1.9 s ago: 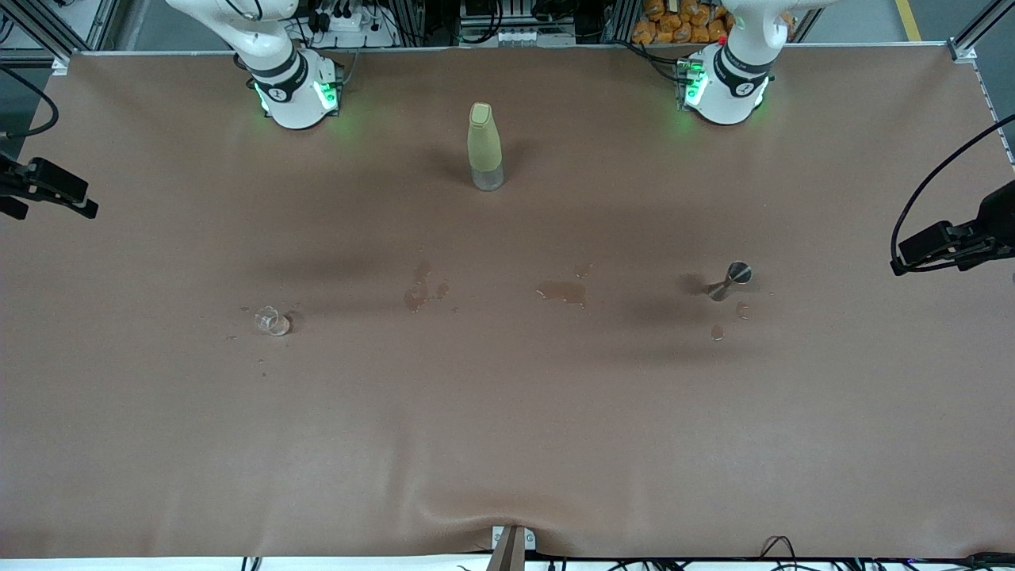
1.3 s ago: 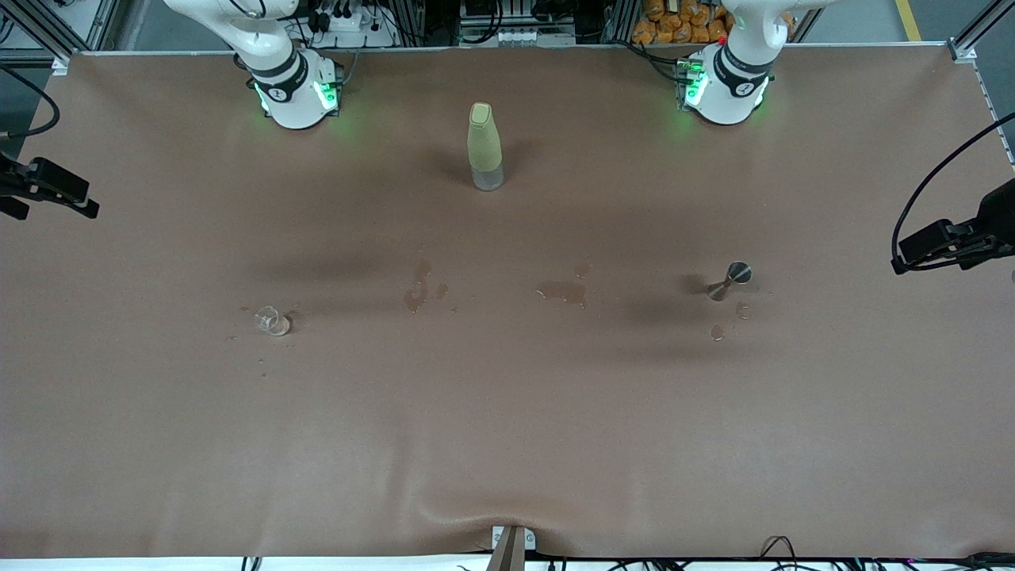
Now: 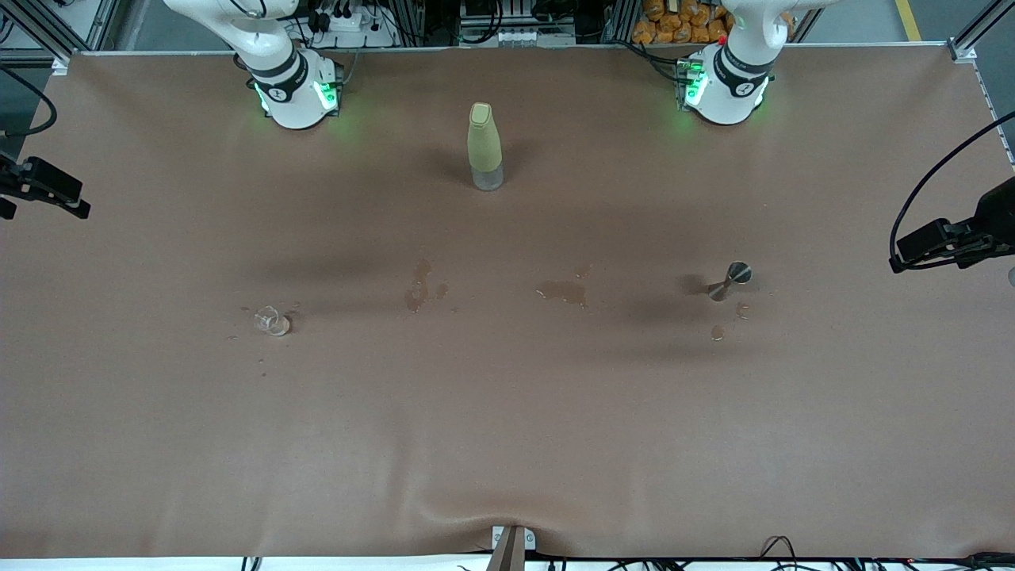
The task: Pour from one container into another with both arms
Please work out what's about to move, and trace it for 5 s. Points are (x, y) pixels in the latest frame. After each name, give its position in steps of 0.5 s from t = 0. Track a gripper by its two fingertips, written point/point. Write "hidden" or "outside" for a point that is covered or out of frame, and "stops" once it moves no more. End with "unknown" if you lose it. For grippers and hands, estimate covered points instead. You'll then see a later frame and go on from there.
robot's left gripper: (895, 268)/(955, 263) (894, 268)/(954, 263) (896, 268)/(955, 263) (897, 268)/(957, 263) (872, 264)/(929, 270) (856, 263)/(904, 292) (836, 265)/(867, 309) (809, 257)/(821, 307) (791, 250)/(793, 297) (766, 255)/(765, 298) (743, 265)/(744, 306)
robot's right gripper: (16, 213)/(85, 213) (13, 213)/(83, 213) (12, 213)/(82, 213) (12, 215)/(83, 211) outside/(45, 188) outside/(7, 170) (11, 238)/(35, 181) (82, 260)/(98, 209) (132, 273)/(145, 226) (177, 300)/(189, 258) (207, 315)/(220, 276)

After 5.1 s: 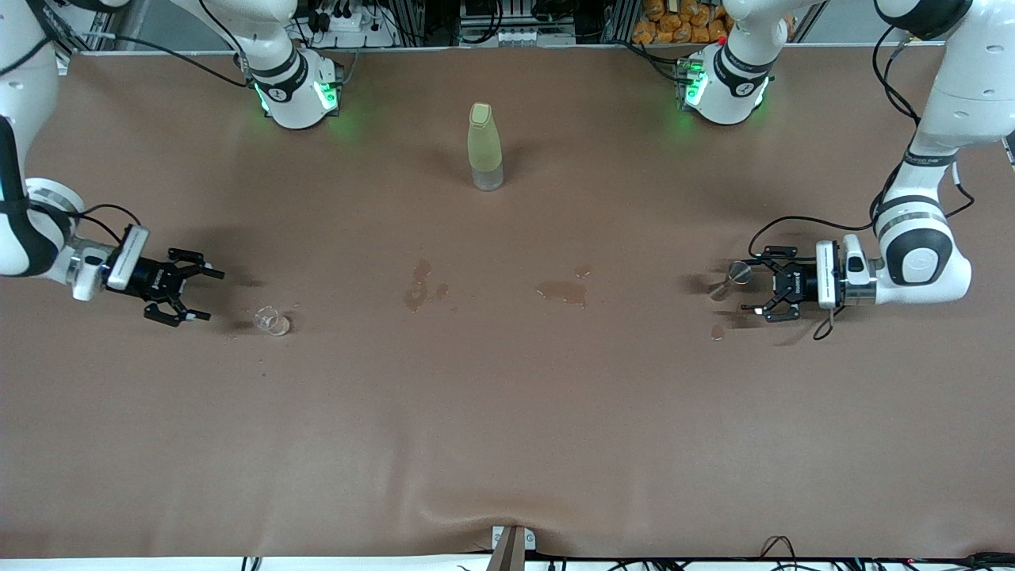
small clear glass cup: (273, 322) (273, 322) (273, 322) (273, 322) (273, 322) (274, 322) (274, 322) (274, 321) (274, 322) (257, 306) (236, 285)
steel jigger: (730, 281) (730, 281) (730, 281) (730, 281) (730, 281) (730, 284) (731, 287) (731, 294) (703, 306) (659, 315) (613, 321)
robot's left gripper: (741, 265)/(742, 307) (730, 270)/(732, 310) (723, 273)/(724, 306) (719, 276)/(720, 305) (720, 275)/(720, 304) (719, 277)/(719, 301) (719, 286)/(720, 295) (722, 293)/(723, 302) (692, 306)/(693, 316) (665, 320)/(666, 330) (607, 322)/(609, 333)
robot's right gripper: (210, 317)/(223, 278) (233, 327)/(247, 289) (247, 334)/(263, 298) (262, 338)/(279, 302) (277, 342)/(293, 306) (285, 344)/(302, 308) (289, 343)/(300, 318) (297, 335)/(299, 329) (300, 336)/(302, 330) (285, 328)/(287, 321) (274, 297)/(276, 289)

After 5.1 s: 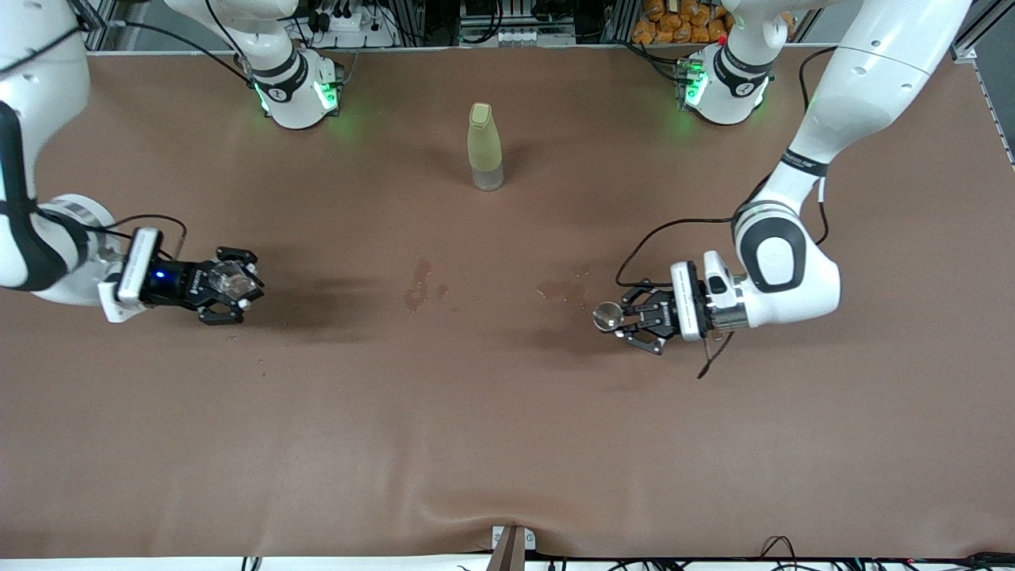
small clear glass cup: (233, 282) (193, 247) (221, 238) (259, 238) (312, 231) (350, 223) (380, 217) (408, 211) (411, 208) stops
steel jigger: (607, 322) (538, 305) (504, 297) (464, 270) (438, 256) (429, 256) (425, 260) (421, 264) (424, 268) stops
robot's left gripper: (600, 321)/(602, 331) (530, 311)/(531, 321) (496, 300)/(497, 311) (456, 270)/(457, 280) (428, 255)/(428, 265) (423, 257)/(423, 267) (409, 254)/(409, 264) (417, 268)/(417, 278) stops
robot's right gripper: (270, 293)/(272, 285) (239, 258)/(240, 249) (266, 244)/(266, 235) (298, 242)/(298, 232) (353, 234)/(353, 225) (405, 230)/(406, 221) (443, 222)/(443, 213) (446, 217)/(446, 208) (450, 212)/(450, 203) stops

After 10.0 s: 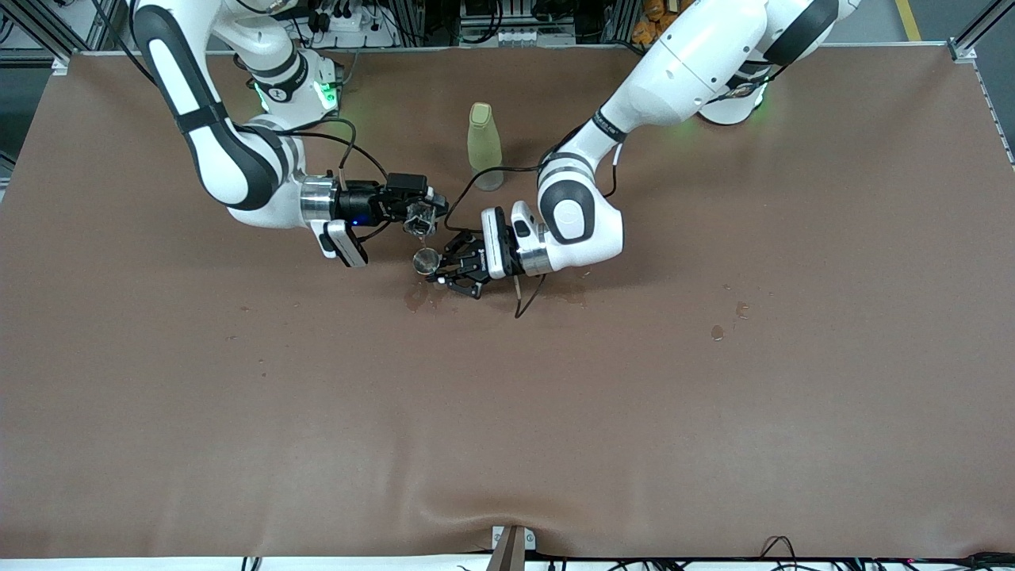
small clear glass cup: (420, 219) (420, 221) (420, 222) (419, 224) (419, 225) (417, 222) (378, 237) (297, 242) (222, 241) (221, 259) (228, 273)
steel jigger: (428, 268) (429, 268) (430, 268) (430, 268) (430, 268) (432, 270) (456, 274) (501, 257) (548, 242) (600, 238) (647, 236)
robot's left gripper: (425, 269)/(426, 279) (426, 270)/(427, 280) (427, 270)/(428, 280) (427, 270)/(428, 280) (427, 270)/(428, 280) (429, 272)/(430, 282) (450, 275)/(451, 285) (494, 258)/(495, 268) (541, 245)/(540, 255) (588, 238)/(587, 248) (635, 237)/(634, 246)
robot's right gripper: (460, 208)/(459, 203) (459, 208)/(458, 204) (458, 209)/(457, 206) (458, 210)/(456, 208) (458, 211)/(456, 209) (457, 211)/(455, 207) (421, 237)/(421, 229) (339, 246)/(339, 237) (260, 250)/(261, 241) (245, 275)/(247, 267) (266, 284)/(267, 277)

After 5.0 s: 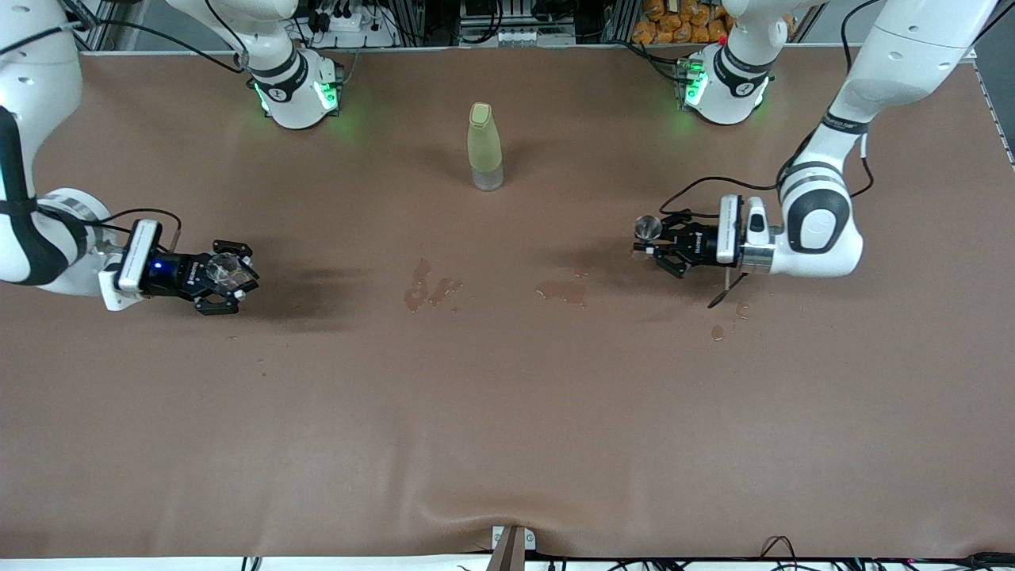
small clear glass cup: (227, 273) (254, 282) (270, 291) (281, 301) (282, 306) (283, 311) stops
steel jigger: (645, 236) (692, 237) (727, 240) (751, 243) (755, 246) (757, 252) (758, 260) stops
robot's left gripper: (634, 237)/(633, 246) (680, 238)/(679, 247) (716, 239)/(716, 249) (736, 243)/(737, 253) (745, 245)/(746, 254) (742, 252)/(743, 261) (745, 259)/(746, 268) (745, 261)/(746, 270) (746, 264)/(748, 273) (748, 260)/(750, 278) (758, 255)/(761, 281)
robot's right gripper: (265, 284)/(267, 277) (289, 291)/(290, 284) (300, 301)/(301, 294) (310, 312)/(311, 305) (312, 316)/(313, 310) (311, 319)/(312, 313) (305, 332)/(310, 304) (279, 347)/(289, 308) (228, 339)/(237, 296) (165, 307)/(180, 265) (127, 269)/(155, 237)

